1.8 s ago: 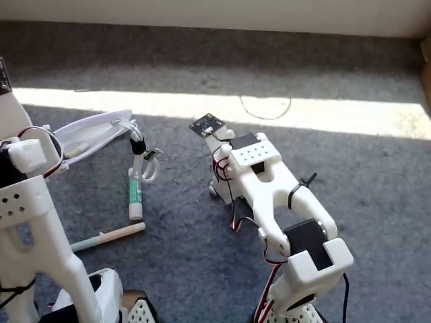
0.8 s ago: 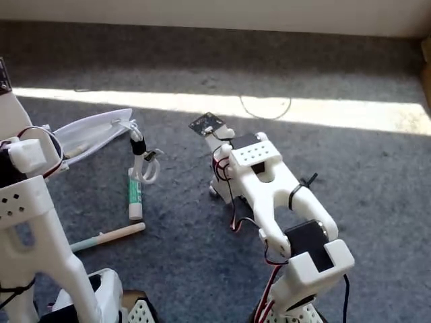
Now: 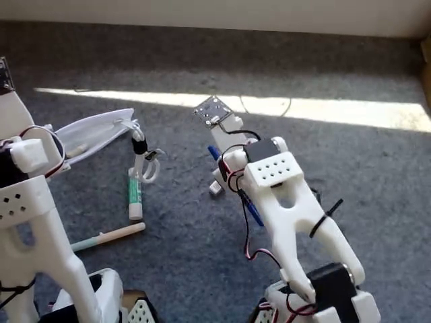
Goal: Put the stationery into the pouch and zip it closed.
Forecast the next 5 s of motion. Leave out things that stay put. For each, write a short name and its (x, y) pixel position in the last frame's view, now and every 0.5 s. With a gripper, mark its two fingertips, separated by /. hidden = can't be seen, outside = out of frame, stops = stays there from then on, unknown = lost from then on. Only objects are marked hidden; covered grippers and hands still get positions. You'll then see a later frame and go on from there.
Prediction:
translucent zipper pouch: (88, 137) (94, 137) (94, 137) (94, 137) (94, 137) (94, 137) (94, 137) (94, 137) (94, 137) (87, 137) (78, 137)
blue pen: (236, 186) (239, 164) (195, 154) (150, 144) (110, 135) (88, 126) (83, 128) (90, 136) (96, 144) (91, 145) (81, 146)
left gripper: (53, 159)/(51, 154) (60, 157)/(57, 152) (60, 157)/(57, 152) (60, 157)/(57, 152) (60, 157)/(57, 152) (60, 157)/(57, 152) (60, 157)/(57, 152) (60, 157)/(57, 152) (59, 157)/(57, 152) (52, 159)/(49, 154) (43, 161)/(41, 156)
right gripper: (224, 174)/(231, 170) (224, 153)/(234, 147) (175, 143)/(186, 135) (127, 134)/(138, 123) (84, 125)/(96, 112) (65, 119)/(77, 107) (59, 117)/(70, 103) (60, 118)/(73, 100) (61, 118)/(76, 97) (77, 132)/(92, 110) (106, 146)/(120, 125)

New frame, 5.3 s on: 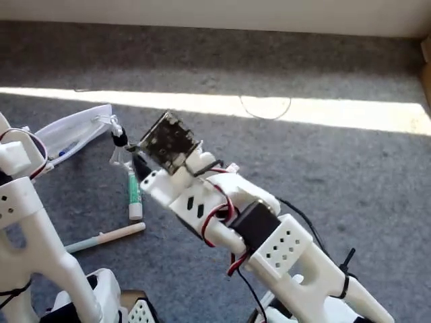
translucent zipper pouch: (69, 137) (69, 137) (69, 138) (69, 138) (69, 138) (70, 138) (72, 138) (84, 135) (100, 134) (104, 135) (104, 135)
blue pen: (69, 148) (69, 148) (69, 148) (69, 148) (69, 148) (69, 148) (70, 148) (77, 147) (91, 143) (95, 143) (95, 143)
white eraser with barcode: (224, 180) (224, 180) (224, 180) (224, 180) (225, 179) (224, 177) (222, 174) (220, 159) (210, 166) (193, 164) (166, 147)
left gripper: (37, 163)/(34, 157) (37, 163)/(34, 157) (37, 163)/(34, 158) (37, 164)/(34, 158) (37, 164)/(34, 158) (37, 164)/(35, 158) (39, 163)/(37, 158) (51, 158)/(48, 153) (66, 154)/(63, 148) (69, 153)/(67, 147) (69, 153)/(67, 147)
right gripper: (133, 154)/(148, 136) (195, 165)/(215, 158) (219, 168)/(241, 167) (220, 167)/(242, 169) (221, 168)/(239, 171) (220, 167)/(235, 170) (219, 163)/(231, 165) (216, 146)/(229, 148) (203, 148)/(217, 149) (183, 149)/(199, 145) (153, 137)/(171, 128)

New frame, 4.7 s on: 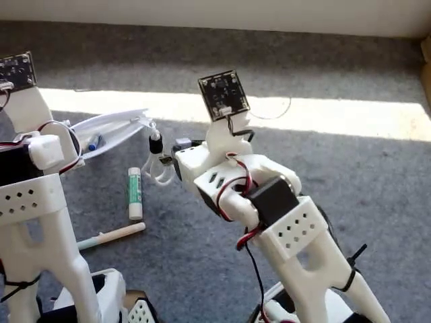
translucent zipper pouch: (104, 135) (104, 135) (104, 135) (104, 136) (105, 137) (106, 137) (106, 137) (104, 138) (102, 140) (86, 142) (82, 141)
blue pen: (95, 143) (95, 143) (95, 143) (95, 143) (96, 144) (96, 144) (96, 143) (94, 144) (92, 145) (79, 147) (77, 147)
white eraser with barcode: (187, 160) (152, 139) (118, 117) (113, 118) (107, 124) (107, 124) (112, 126) (113, 130) (114, 133) (102, 135) (100, 134)
left gripper: (69, 153)/(67, 147) (69, 153)/(67, 147) (69, 153)/(67, 147) (69, 153)/(67, 147) (70, 153)/(68, 147) (70, 153)/(68, 147) (71, 153)/(69, 147) (69, 154)/(67, 148) (67, 155)/(65, 149) (50, 159)/(47, 154) (46, 160)/(44, 155)
right gripper: (174, 148)/(192, 141) (139, 130)/(156, 119) (104, 112)/(121, 98) (99, 112)/(115, 99) (94, 119)/(109, 106) (93, 121)/(107, 108) (99, 126)/(112, 111) (103, 129)/(116, 113) (106, 132)/(119, 115) (106, 160)/(119, 141) (121, 180)/(136, 162)

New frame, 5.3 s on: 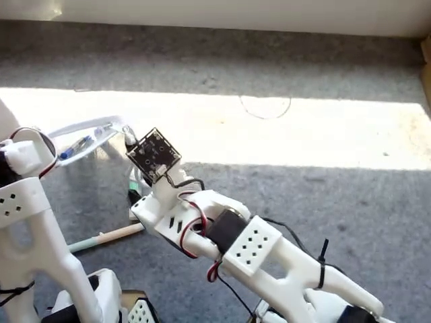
translucent zipper pouch: (79, 141) (64, 138) (43, 141) (43, 141) (43, 141) (43, 141) (43, 141) (46, 140) (49, 140) (78, 132) (124, 127)
blue pen: (76, 147) (62, 147) (39, 149) (39, 149) (39, 149) (39, 149) (39, 149) (40, 149) (41, 149) (66, 140) (110, 135)
white eraser with barcode: (100, 133) (81, 135) (55, 140) (55, 140) (55, 140) (55, 140) (55, 140) (55, 140) (57, 140) (81, 133) (127, 127)
green and white glue stick: (135, 194) (135, 194) (135, 194) (135, 194) (136, 193) (136, 194) (141, 196) (153, 198) (165, 201) (181, 171) (188, 157)
left gripper: (44, 161)/(42, 155) (33, 165)/(30, 159) (16, 172)/(12, 167) (16, 172)/(12, 167) (16, 172)/(12, 167) (16, 172)/(12, 167) (16, 172)/(12, 167) (18, 171)/(14, 166) (20, 170)/(16, 166) (49, 157)/(46, 151) (89, 145)/(87, 140)
right gripper: (130, 191)/(146, 176) (131, 206)/(151, 195) (129, 203)/(149, 194) (128, 194)/(148, 187) (128, 190)/(150, 185) (128, 188)/(149, 182) (133, 187)/(149, 183) (145, 189)/(158, 185) (156, 190)/(170, 187) (173, 157)/(187, 155) (180, 140)/(195, 139)

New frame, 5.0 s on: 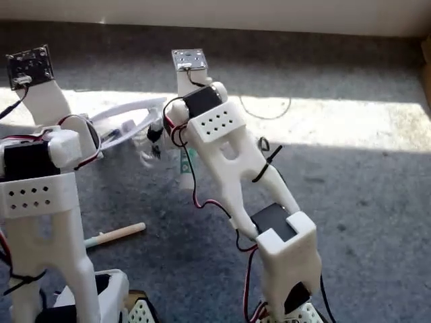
translucent zipper pouch: (124, 127) (130, 128) (133, 129) (142, 135) (143, 135) (143, 136) (143, 136) (141, 137) stops
blue pen: (110, 135) (114, 135) (115, 135) (123, 137) stops
white eraser with barcode: (127, 127) (132, 127) (133, 129) (143, 131) stops
green and white glue stick: (188, 157) (192, 155) (196, 152) (199, 147) (193, 130) (181, 104) (171, 89) (165, 79) (162, 72) (164, 73) (164, 81)
left gripper: (89, 145)/(87, 140) (92, 145)/(90, 140) (93, 145)/(91, 140) (102, 147)/(101, 141) (102, 147)/(101, 141) (102, 147)/(101, 142) (102, 148)/(101, 143) (100, 148)/(99, 143) stops
right gripper: (180, 140)/(195, 139) (183, 134)/(199, 134) (187, 129)/(204, 129) (188, 118)/(207, 118) (181, 99)/(202, 96) (172, 72)/(197, 67) (162, 59)/(186, 54) (157, 49)/(181, 45) (154, 42)/(178, 37) (155, 43)/(179, 38) (154, 54)/(178, 46)

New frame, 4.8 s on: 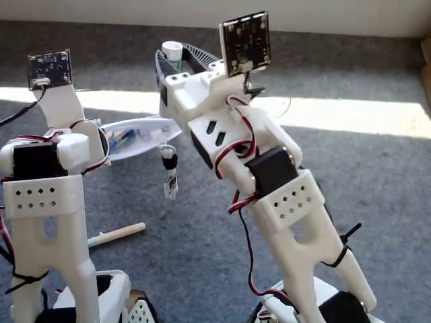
green and white glue stick: (169, 80) (157, 83) (138, 92) (138, 94) (133, 105) (129, 117) (127, 121) stops
right gripper: (158, 51)/(182, 44) (148, 58)/(171, 49) (127, 69)/(147, 59) (121, 74)/(140, 61) (115, 88)/(133, 74) (109, 102)/(125, 87) (107, 107)/(123, 92) (114, 105)/(140, 82) (106, 133)/(130, 108) (114, 126)/(137, 102) (120, 112)/(130, 102)

